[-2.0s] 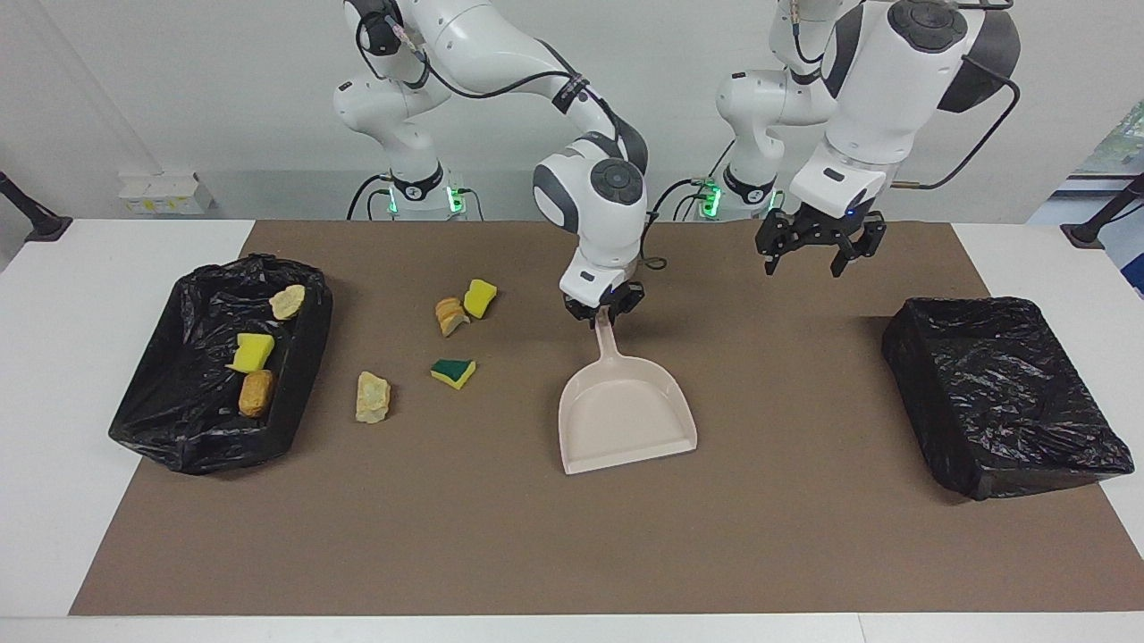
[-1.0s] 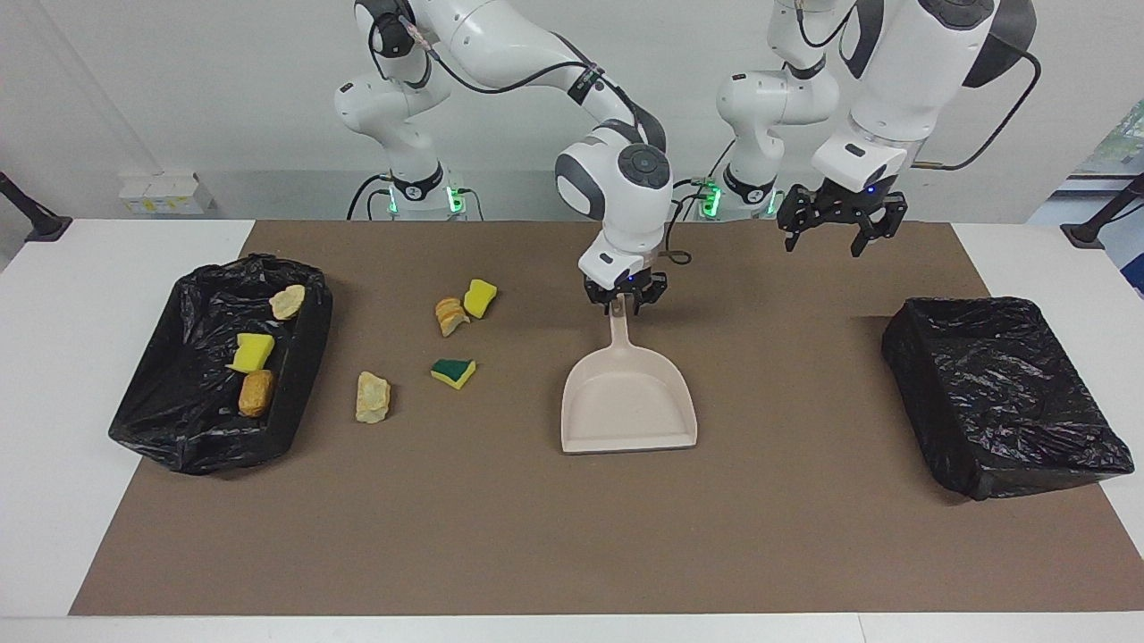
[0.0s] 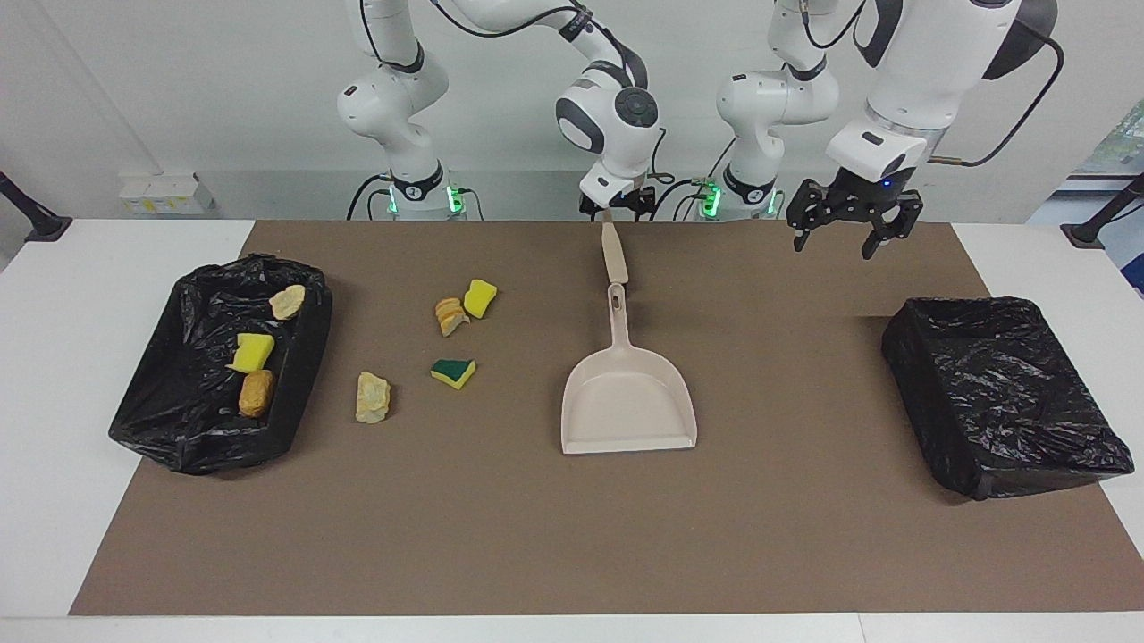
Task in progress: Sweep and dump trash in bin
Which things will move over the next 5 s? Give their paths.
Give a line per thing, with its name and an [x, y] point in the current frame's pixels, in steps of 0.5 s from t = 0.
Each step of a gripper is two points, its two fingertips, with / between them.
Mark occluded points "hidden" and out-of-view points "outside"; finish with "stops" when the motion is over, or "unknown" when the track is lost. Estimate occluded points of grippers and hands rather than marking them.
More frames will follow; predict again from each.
beige dustpan: [627, 389] [627, 389] [627, 389] [627, 389] [627, 389] [619, 393] [617, 399] [611, 370] [591, 323] [578, 296] [572, 289]
beige hand brush with black bristles: [611, 250] [611, 250] [611, 248] [524, 240] [438, 274] [384, 314] [354, 382] [372, 385] [427, 351] [478, 331] [514, 320]
green and yellow sponge piece: [454, 373] [454, 373] [454, 373] [454, 373] [454, 373] [454, 373] [454, 373] [459, 372] [474, 368] [508, 362] [543, 350]
pale yellow bread chunk: [372, 397] [372, 397] [372, 397] [372, 397] [372, 397] [372, 397] [374, 396] [390, 384] [447, 348] [498, 326] [535, 315]
robot's left gripper: [801, 248]/[864, 254] [735, 259]/[795, 269] [640, 296]/[692, 306] [603, 317]/[649, 324] [606, 324]/[644, 330] [618, 330]/[634, 333] [649, 339]/[664, 346] [651, 304]/[662, 314] [642, 271]/[650, 281] [636, 262]/[643, 272] [630, 254]/[636, 264]
robot's right gripper: [595, 220]/[635, 220] [595, 209]/[618, 209] [598, 202]/[609, 202] [523, 189]/[535, 189] [431, 223]/[444, 223] [360, 274]/[374, 274] [326, 341]/[341, 340] [367, 323]/[381, 321] [431, 290]/[443, 288] [457, 279]/[469, 278] [510, 262]/[522, 258]

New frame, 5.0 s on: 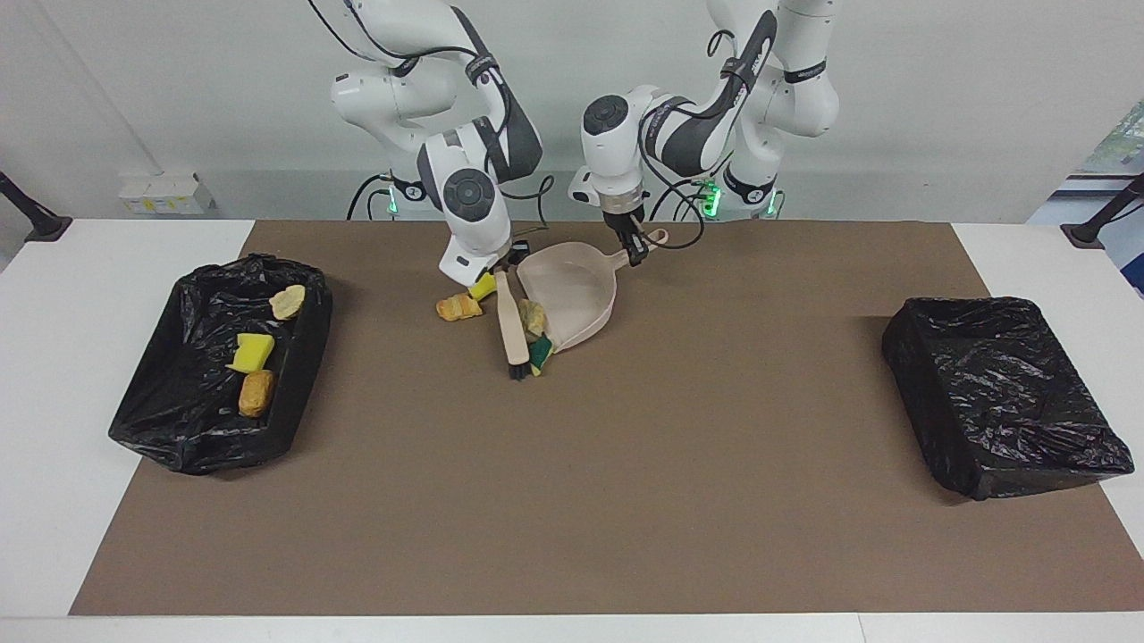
beige dustpan: [572, 289] [575, 289] [576, 289] [576, 286] [574, 282] [574, 280] [580, 289] [591, 302] [605, 312] [641, 323] [773, 325]
beige hand brush with black bristles: [511, 323] [545, 285] [472, 288] [426, 285] [431, 274] [469, 268] [515, 259] [530, 250] [498, 258] [457, 282] [474, 300]
yellow sponge piece: [484, 284] [484, 282] [484, 282] [484, 282] [488, 281] [508, 275] [549, 270] [582, 275] [595, 285] [632, 293] [760, 295]
golden croissant piece: [458, 307] [458, 307] [460, 306] [452, 304] [454, 302] [488, 299] [541, 298] [578, 304] [591, 313] [627, 323] [755, 325]
green and yellow sponge piece: [538, 354] [587, 317] [588, 317] [587, 314] [584, 309] [583, 307] [592, 315] [606, 329] [619, 341] [658, 353] [792, 359]
pale yellow bread chunk: [531, 318] [578, 290] [576, 291] [574, 288] [573, 283] [572, 282] [588, 286] [610, 296] [624, 306] [663, 317] [798, 323]
robot's left gripper: [629, 254]/[635, 264] [633, 255]/[639, 266] [633, 255]/[639, 266] [632, 253]/[638, 264] [630, 249]/[636, 259] [629, 248]/[635, 258] [634, 252]/[642, 262] [651, 269]/[658, 279] [681, 283]/[690, 293] [771, 297]/[780, 310] [931, 297]/[942, 310]
robot's right gripper: [507, 264]/[519, 261] [503, 234]/[514, 228] [442, 232]/[454, 229] [415, 238]/[427, 237] [431, 224]/[442, 224] [476, 221]/[487, 221] [522, 213]/[533, 209] [503, 203]/[513, 198] [447, 224]/[459, 220] [429, 249]/[442, 247] [481, 260]/[495, 258]

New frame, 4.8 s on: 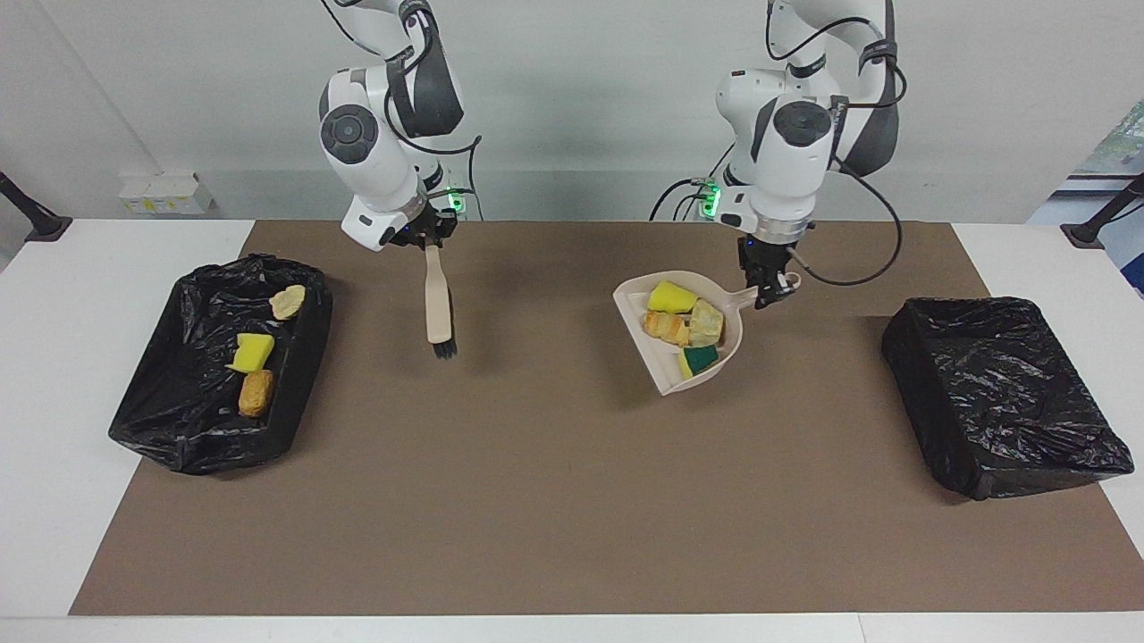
beige dustpan: [681, 327] [919, 323] [1005, 337] [1067, 339] [1086, 322] [1062, 309] [905, 332] [743, 368] [652, 386] [624, 392] [609, 401]
beige hand brush with black bristles: [438, 300] [531, 300] [566, 281] [590, 267] [588, 264] stops
yellow sponge piece: [672, 296] [900, 293] [977, 305] [993, 317] [949, 321] [949, 321] hidden [949, 321] stops
golden croissant piece: [665, 327] [896, 322] [973, 336] [998, 355] [969, 364] [969, 364] hidden [969, 364] stops
green and yellow sponge piece: [697, 361] [942, 357] [1020, 372] [1033, 402] [988, 428] stops
pale yellow bread chunk: [704, 323] [946, 322] [1025, 333] [1022, 361] [955, 386] stops
robot's left gripper: [869, 301]/[879, 314] [1035, 293]/[1049, 306] outside outside outside outside [983, 267]/[999, 281] [773, 303]/[788, 312] [669, 316]/[685, 322] [626, 320]/[643, 324] [608, 331]/[625, 333]
robot's right gripper: [453, 260]/[467, 258] [527, 242]/[540, 240] [576, 222]/[588, 221] [580, 222]/[591, 222] [573, 222]/[599, 221] [513, 236]/[561, 233] [428, 269]/[480, 260] [376, 274]/[432, 265] [282, 272]/[342, 271] [236, 226]/[300, 227] [242, 219]/[307, 220]

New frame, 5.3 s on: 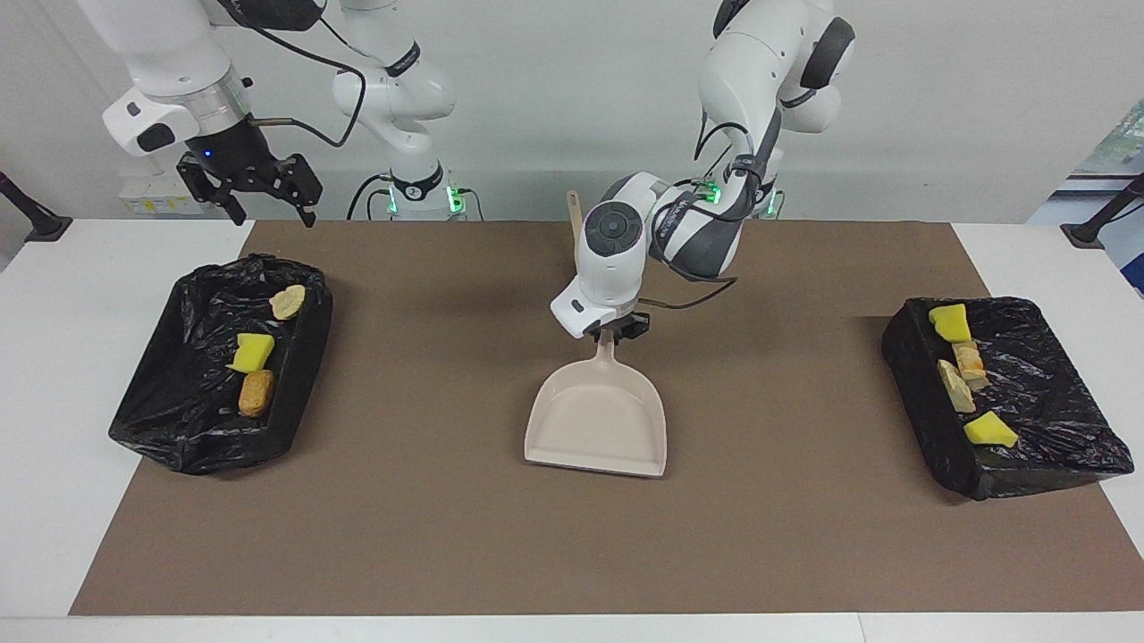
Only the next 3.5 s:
robot's left gripper: [597, 342]/[614, 343] [593, 342]/[620, 345] [647, 349]/[699, 353] [734, 338]/[788, 345] [785, 268]/[846, 274] [840, 230]/[907, 237] stops

